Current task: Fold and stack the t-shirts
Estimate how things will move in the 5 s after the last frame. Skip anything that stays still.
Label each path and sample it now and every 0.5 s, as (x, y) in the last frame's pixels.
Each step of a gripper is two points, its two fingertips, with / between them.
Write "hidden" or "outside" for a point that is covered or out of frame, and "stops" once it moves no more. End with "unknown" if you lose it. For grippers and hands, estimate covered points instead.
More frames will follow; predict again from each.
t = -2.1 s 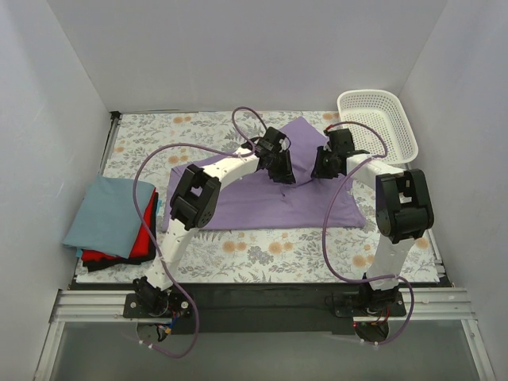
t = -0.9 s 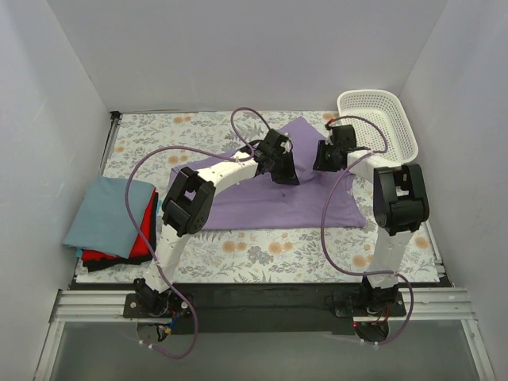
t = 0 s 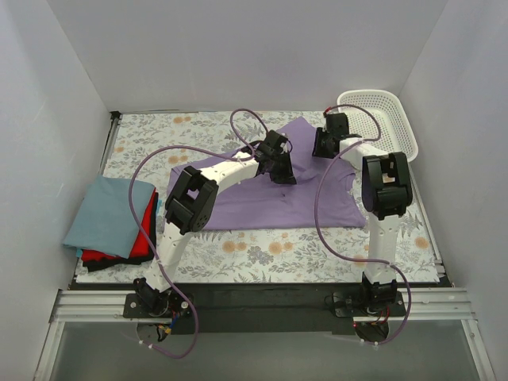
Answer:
purple t-shirt: (271, 186) (272, 183) (273, 182) (273, 181) (273, 181) (273, 181) (272, 187) (272, 195) (271, 202) (271, 209) (271, 209)
robot's left gripper: (294, 183)/(296, 183) (293, 183)/(295, 182) (292, 183)/(294, 182) (290, 182)/(292, 182) (241, 174)/(245, 172) (207, 210)/(209, 208) (198, 220)/(200, 217) (188, 243)/(190, 241) (199, 204)/(201, 203) (211, 206)/(213, 205) (214, 211)/(215, 210)
robot's right gripper: (314, 154)/(320, 155) (317, 150)/(324, 151) (315, 146)/(328, 148) (312, 144)/(328, 146) (322, 162)/(338, 165) (330, 200)/(343, 204) (330, 211)/(344, 217) (331, 235)/(346, 243) (332, 191)/(344, 195) (324, 184)/(330, 184) (322, 187)/(329, 187)

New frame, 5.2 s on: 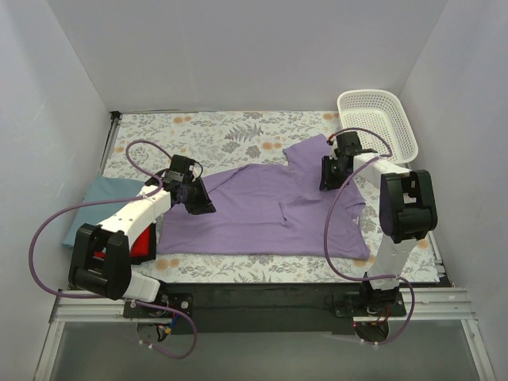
robot's left gripper: (214, 211)/(216, 210) (214, 211)/(216, 210) (214, 213)/(216, 212) (214, 213)/(216, 212) (214, 213)/(216, 212) (213, 213)/(215, 212) (209, 212)/(211, 211) (195, 204)/(201, 200) (189, 202)/(194, 196) (188, 204)/(194, 199) (187, 200)/(191, 197)
robot's right gripper: (320, 188)/(327, 188) (322, 188)/(323, 188) (323, 189)/(324, 189) (324, 188)/(324, 188) (327, 184)/(327, 184) (328, 185)/(328, 185) (330, 186)/(330, 186) (320, 169)/(329, 171) (317, 164)/(326, 166) stops

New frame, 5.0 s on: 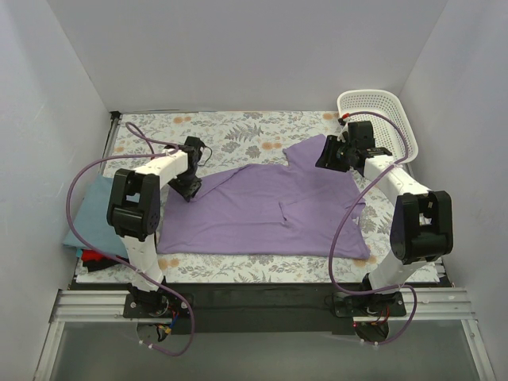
purple t-shirt: (271, 209) (271, 209) (270, 208) (269, 207) (269, 206) (268, 205) (267, 204) (266, 206) (264, 210) (264, 212) (263, 216)
robot's left gripper: (187, 201)/(191, 197) (187, 191)/(187, 190) (183, 181)/(184, 180) (180, 176)/(181, 175) (180, 175)/(180, 173) (178, 173)/(179, 171) (176, 160)/(177, 159) (173, 169)/(174, 168) (172, 174)/(172, 173) (174, 176)/(175, 175) (171, 183)/(172, 182)
robot's right gripper: (317, 164)/(326, 166) (317, 161)/(326, 163) (321, 137)/(331, 138) (321, 137)/(330, 138) (323, 140)/(324, 140) (324, 140)/(324, 140) (329, 128)/(329, 128) (339, 143)/(339, 143) (348, 162)/(348, 162) (362, 163)/(362, 163) (363, 178)/(363, 178)

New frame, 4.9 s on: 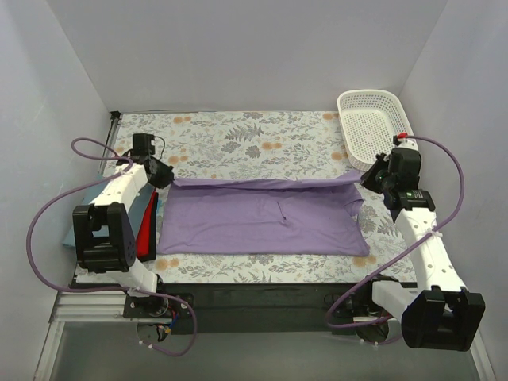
robot's left gripper: (171, 181)/(172, 180) (171, 199)/(171, 198) (168, 203)/(169, 201) (168, 208)/(169, 207) (165, 213)/(168, 208) (164, 210)/(170, 201) (165, 220)/(170, 211) (167, 219)/(170, 213) (168, 214)/(168, 213) (162, 204)/(162, 203) (160, 204)/(160, 203)
robot's right gripper: (364, 176)/(364, 176) (360, 192)/(360, 192) (360, 196)/(360, 196) (359, 206)/(359, 206) (357, 210)/(357, 210) (355, 215)/(355, 215) (355, 217)/(355, 217) (353, 217)/(353, 217) (353, 217)/(353, 217) (355, 207)/(355, 207) (357, 205)/(357, 205)

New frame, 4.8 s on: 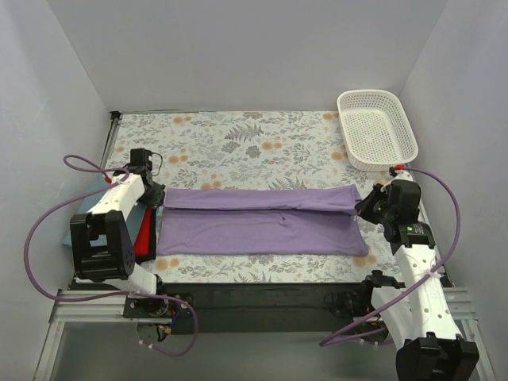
purple t-shirt: (263, 221) (262, 222) (262, 222) (262, 222) (263, 222) (265, 221) (266, 220) (262, 213) (259, 205) stops
robot's left gripper: (160, 204)/(160, 203) (160, 212)/(161, 210) (160, 212)/(164, 205) (174, 195)/(178, 189) (175, 188)/(179, 183) (176, 194)/(179, 190) (175, 194)/(177, 191) (173, 181)/(175, 178) (175, 169)/(179, 164) (184, 155)/(189, 148) (192, 171)/(197, 165)
robot's right gripper: (357, 205)/(357, 205) (355, 214)/(355, 214) (344, 211)/(362, 219) (322, 206)/(335, 211) (335, 205)/(347, 213) (338, 204)/(348, 212) (337, 204)/(347, 212) (330, 202)/(341, 210) (326, 185)/(338, 193) (309, 192)/(318, 194) (305, 197)/(312, 198)

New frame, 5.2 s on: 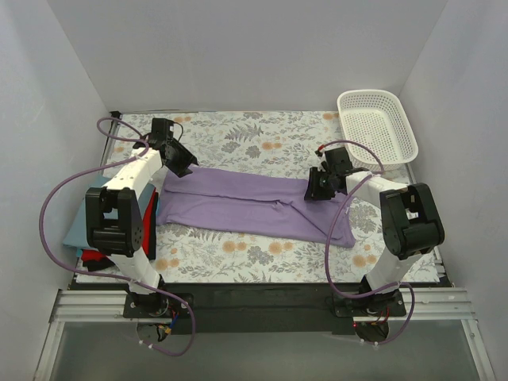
robot's left gripper: (192, 171)/(197, 165) (192, 173)/(198, 166) (194, 179)/(199, 173) (194, 180)/(199, 174) (194, 181)/(200, 175) (209, 195)/(216, 190) (205, 215)/(211, 211) (219, 232)/(225, 228) (268, 228)/(276, 224) (227, 234)/(235, 233) (240, 252)/(247, 252)
robot's right gripper: (305, 198)/(310, 198) (304, 198)/(304, 198) (297, 209)/(297, 209) (288, 220)/(288, 220) (282, 220)/(290, 219) (313, 210)/(322, 212) (319, 210)/(327, 213) (304, 175)/(312, 177) (290, 151)/(303, 152) (293, 154)/(309, 157) (287, 160)/(302, 162)

